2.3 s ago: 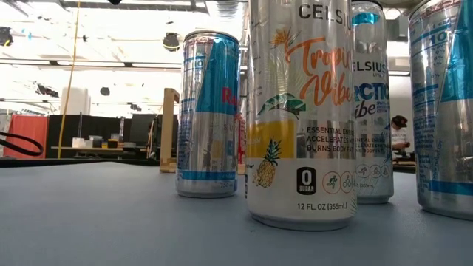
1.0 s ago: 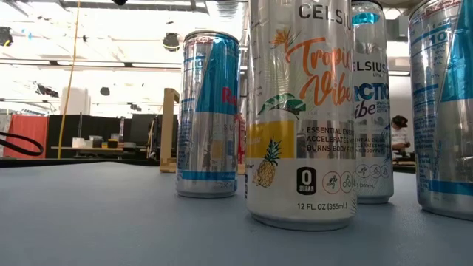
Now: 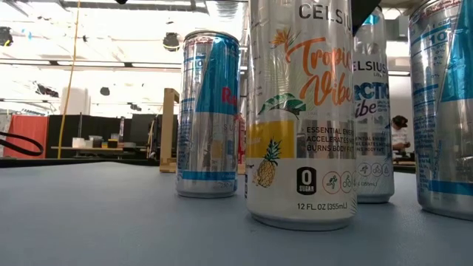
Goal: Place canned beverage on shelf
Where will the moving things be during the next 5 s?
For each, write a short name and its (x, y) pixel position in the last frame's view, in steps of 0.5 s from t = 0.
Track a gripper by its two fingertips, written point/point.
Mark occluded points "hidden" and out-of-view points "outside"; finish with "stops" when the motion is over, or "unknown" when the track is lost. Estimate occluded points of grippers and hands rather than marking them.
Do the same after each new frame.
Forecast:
black robot gripper: (351, 38)/(362, 48) (328, 31)/(340, 41) (309, 27)/(320, 37) (301, 36)/(312, 44) (294, 44)/(306, 51) (290, 54)/(305, 59) (288, 60)/(305, 64) stops

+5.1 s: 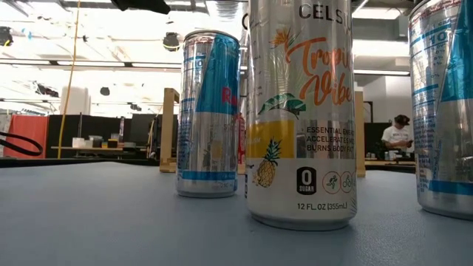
black robot gripper: (288, 63)/(307, 66) (288, 63)/(309, 66) (286, 63)/(313, 66) (285, 54)/(316, 59) outside outside outside outside outside outside outside

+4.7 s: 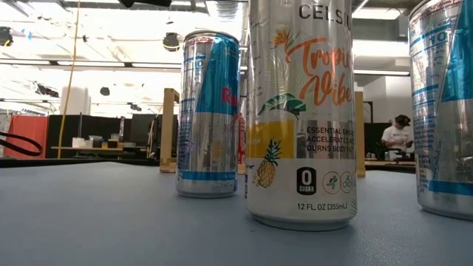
black robot gripper: outside outside (443, 52)/(451, 59) (398, 53)/(406, 60) (336, 53)/(346, 60) (295, 56)/(308, 62) (283, 62)/(299, 66) (278, 69)/(294, 73) (277, 73)/(293, 77) stops

